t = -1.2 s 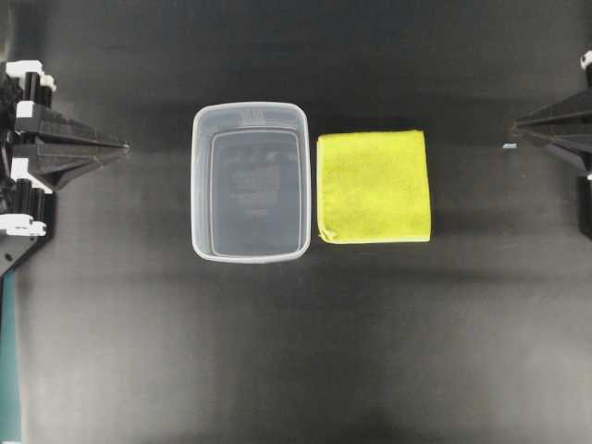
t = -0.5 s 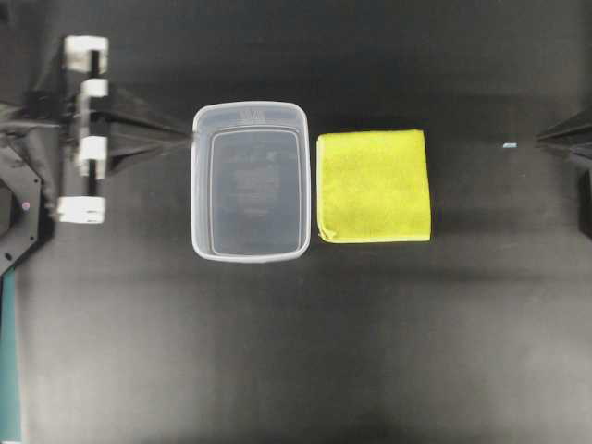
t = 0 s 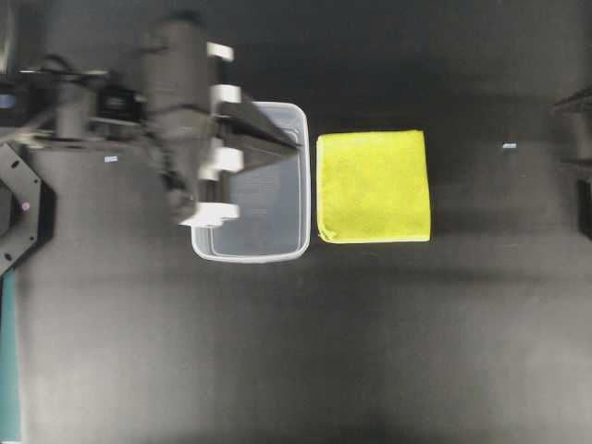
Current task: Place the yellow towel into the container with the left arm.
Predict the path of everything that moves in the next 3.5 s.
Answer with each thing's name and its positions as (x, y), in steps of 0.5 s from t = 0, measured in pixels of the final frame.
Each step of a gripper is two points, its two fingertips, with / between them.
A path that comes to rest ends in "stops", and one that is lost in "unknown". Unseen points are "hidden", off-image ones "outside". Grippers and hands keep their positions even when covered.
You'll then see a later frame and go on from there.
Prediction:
yellow towel: (374, 187) (374, 187) (374, 187) (371, 185) (355, 176) (338, 166) (299, 167) (243, 176)
robot's left gripper: (298, 137)/(299, 153) (374, 94)/(383, 163) (386, 131)/(385, 191) (381, 150)/(379, 205) (380, 189)/(379, 198) (390, 152)/(389, 163) (276, 141)/(276, 152) (245, 158)/(245, 168)
robot's right gripper: (570, 165)/(564, 96) outside/(585, 92) outside outside outside outside stops

